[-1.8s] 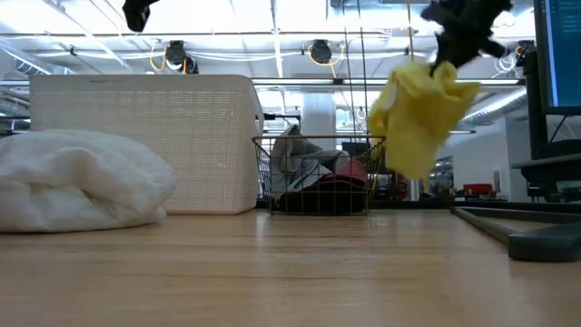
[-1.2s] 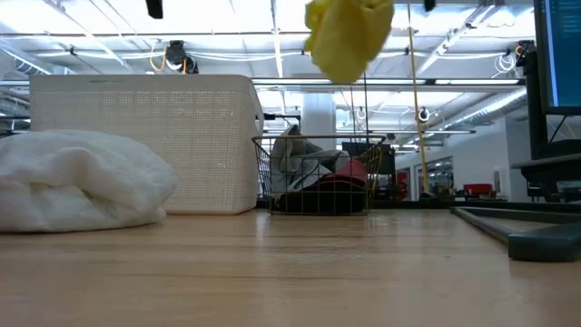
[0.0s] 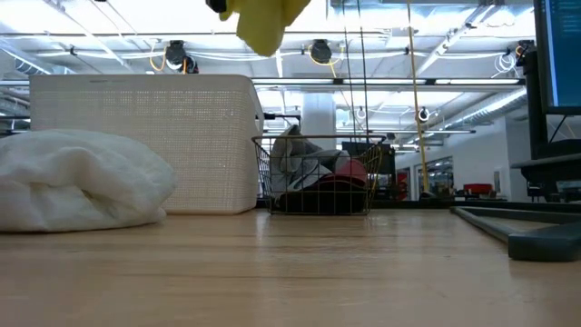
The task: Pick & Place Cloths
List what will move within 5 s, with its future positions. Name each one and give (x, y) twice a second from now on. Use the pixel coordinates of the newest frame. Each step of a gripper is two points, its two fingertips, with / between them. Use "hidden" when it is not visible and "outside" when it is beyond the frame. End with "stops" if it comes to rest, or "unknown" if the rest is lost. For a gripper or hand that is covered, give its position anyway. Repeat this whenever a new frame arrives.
yellow cloth: (266, 0) (286, 11) (293, 16) (279, 18) (233, 24) (186, 30) (183, 62) (184, 98) (189, 123) hidden hidden
robot's left gripper: outside outside outside outside outside (201, 9)/(203, 5) (195, 42)/(198, 40) (201, 83)/(204, 81) (206, 115)/(209, 113) (201, 135)/(204, 134) (201, 155)/(205, 154)
robot's right gripper: outside outside outside outside outside/(313, 6) (327, 0)/(327, 9) outside outside outside stops

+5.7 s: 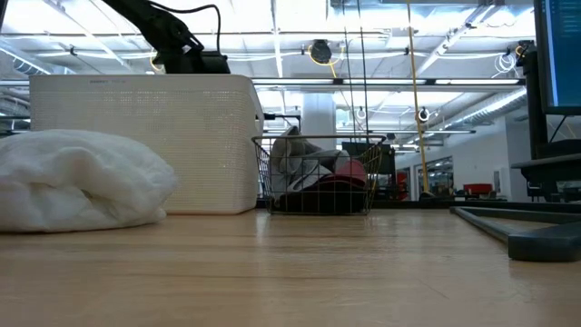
white cloth: (77, 182) (77, 182) (77, 182) (77, 182) (77, 182) (77, 182) (77, 182) (78, 183) (84, 185) (93, 186) (130, 180)
robot's left gripper: (197, 157)/(211, 153) (201, 139)/(226, 125) (199, 72)/(219, 47) (203, 42)/(219, 8) (174, 64)/(196, 27) (135, 107)/(134, 93) (119, 103)/(67, 92) (130, 141)/(79, 135) (139, 190)/(84, 185) (173, 199)/(137, 198) (201, 185)/(199, 185)

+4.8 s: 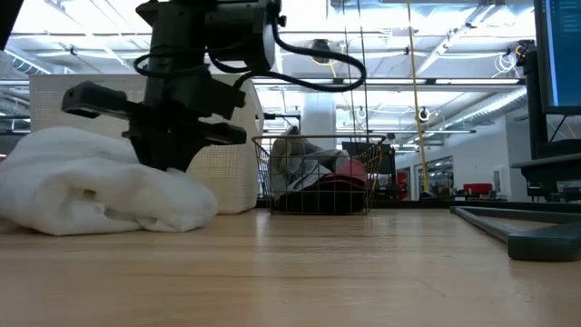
white cloth: (98, 186) (178, 170) (268, 132) (327, 86) (331, 0) (252, 0) (211, 18) (194, 48) (177, 77) (189, 114) hidden
robot's left gripper: (168, 204)/(165, 204) (248, 129)/(246, 129) (286, 22)/(285, 21) outside outside outside outside outside outside (199, 41)/(200, 41) (178, 93)/(178, 93)

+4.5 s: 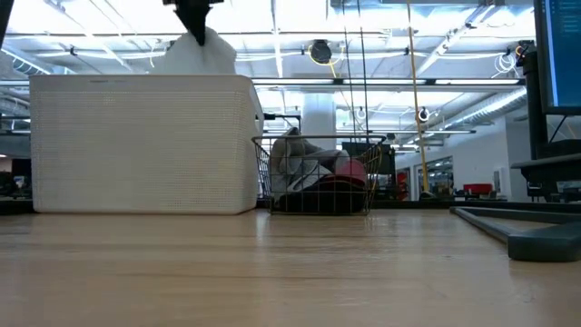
robot's left gripper: (199, 41)/(200, 41) (178, 93)/(178, 93) (164, 132)/(165, 131) (158, 147)/(160, 147) (154, 133)/(171, 129) (182, 79)/(204, 63) (208, 21)/outside outside outside (173, 2)/outside (154, 26)/outside

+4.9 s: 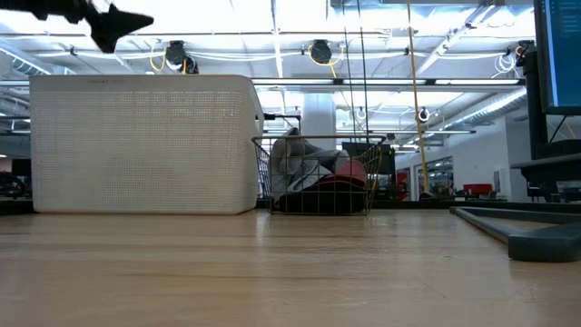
robot's left gripper: (156, 20)/outside (155, 40)/(136, 6) (154, 46)/(133, 13) (151, 46)/(123, 11) (140, 0)/outside (130, 12)/outside (137, 69)/(100, 25) (142, 105)/(114, 72) (151, 113)/(125, 93) stops
robot's right gripper: outside (429, 9)/(429, 10) (456, 48)/(456, 48) (457, 93)/(457, 93) (451, 115)/(451, 115) stops

